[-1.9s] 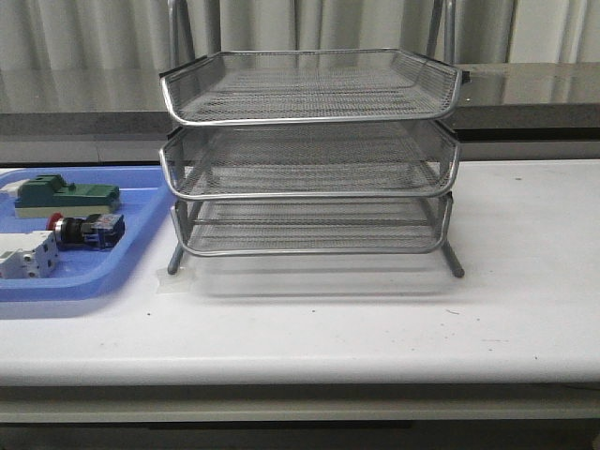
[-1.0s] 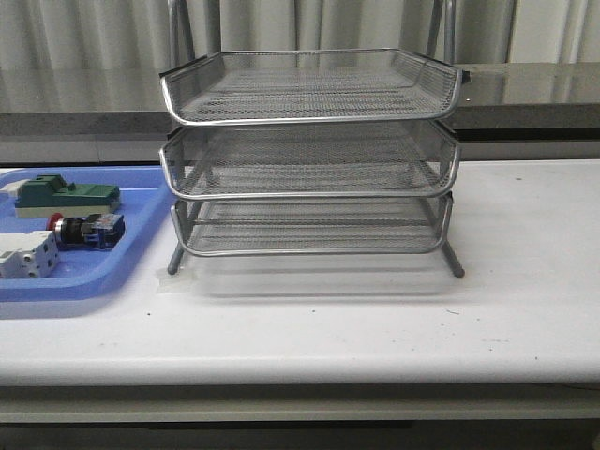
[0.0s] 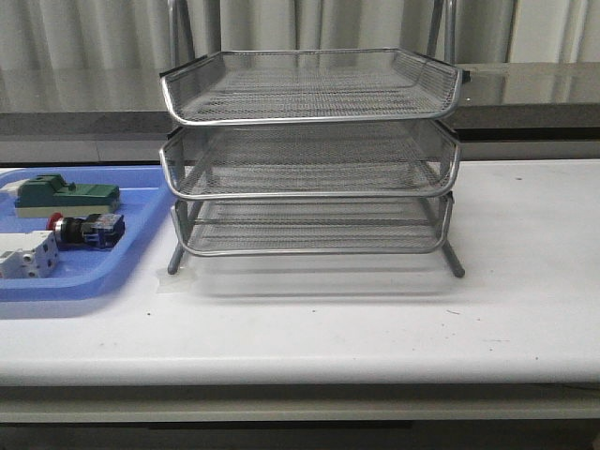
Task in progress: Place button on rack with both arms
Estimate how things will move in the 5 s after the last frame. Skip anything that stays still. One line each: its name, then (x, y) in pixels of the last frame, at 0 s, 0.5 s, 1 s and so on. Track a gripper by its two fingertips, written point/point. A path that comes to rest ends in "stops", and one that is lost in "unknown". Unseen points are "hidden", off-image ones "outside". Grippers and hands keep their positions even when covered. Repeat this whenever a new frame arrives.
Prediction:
silver wire mesh tray: (310, 160) (310, 160) (310, 160) (310, 160) (310, 160) (309, 160) (311, 181) (312, 199) (312, 210) (313, 219) (313, 219)
robot's right gripper: outside outside (566, 111)/outside (467, 164)/(502, 196) (420, 169)/(451, 197) (418, 187)/(431, 199) (425, 230)/(439, 242) (477, 297)/(493, 313) (488, 292)/(530, 325) (583, 244)/outside outside

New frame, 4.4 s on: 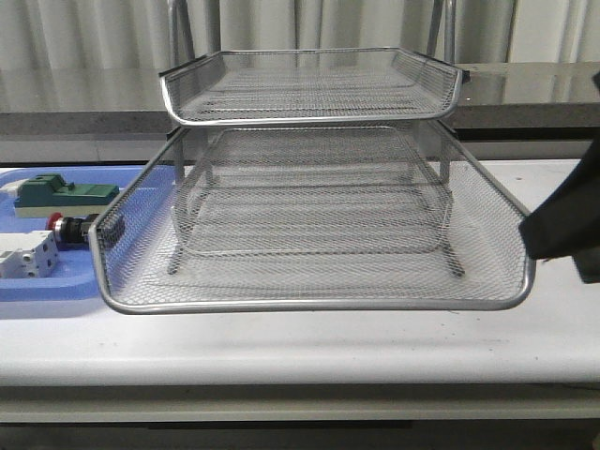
robot's right gripper: (536, 249)/(582, 274) outside outside stops

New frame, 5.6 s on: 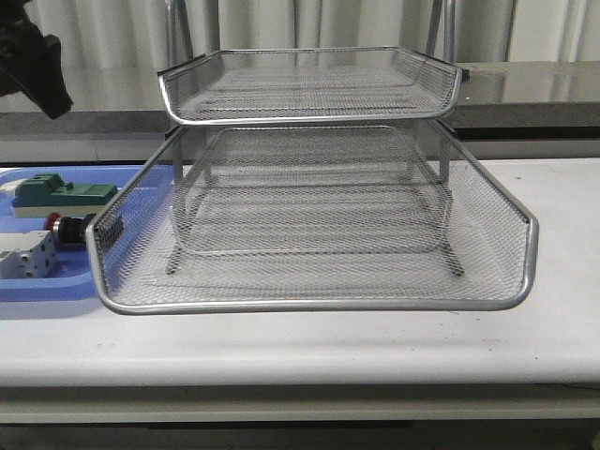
red push button switch: (85, 231) (85, 231) (85, 231) (85, 231) (84, 216) (81, 179) (78, 141) (41, 92) (13, 60) hidden (254, 123)
robot's left gripper: (16, 87)/(50, 106) (77, 164)/(91, 187) (92, 183)/(96, 211) (97, 214)/(100, 242) (99, 227)/(102, 256) (97, 235)/(98, 250) (99, 158)/(102, 171) (63, 64)/(73, 76) outside/(8, 73) (61, 16)/(72, 18) (247, 67)/(261, 74)

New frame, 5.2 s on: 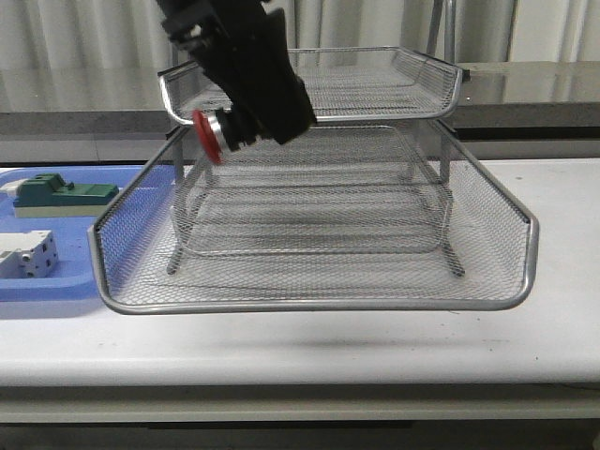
red push button switch: (254, 123) (284, 165) (291, 183) (292, 196) (293, 208) stops
robot's left gripper: (293, 119)/(306, 130) (328, 171)/(340, 190) (325, 165)/(344, 195) (247, 49)/(270, 64) outside outside outside outside outside stops

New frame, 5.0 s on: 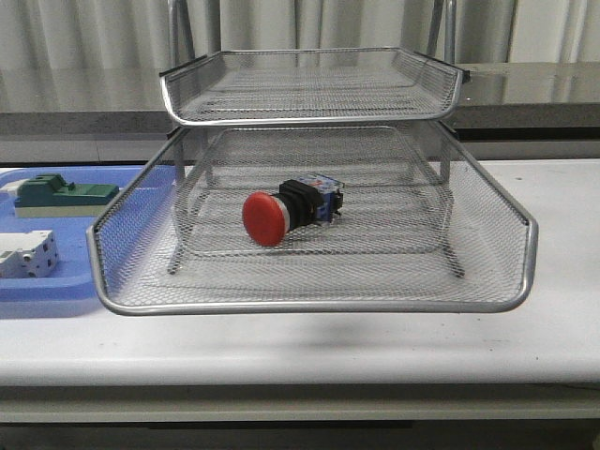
red push button switch: (293, 208) (293, 208) (293, 208) (293, 201) (298, 173) (298, 156) stops
silver wire mesh tray: (313, 219) (313, 219) (313, 219) (312, 212) (311, 184) (312, 168) stops
robot's right gripper: outside (480, 263)/(480, 262) (384, 332)/(384, 332) (375, 362)/(375, 362) (382, 280)/(382, 280) (379, 226)/(379, 226) (396, 216)/(396, 216) (579, 59)/(579, 59) outside outside outside

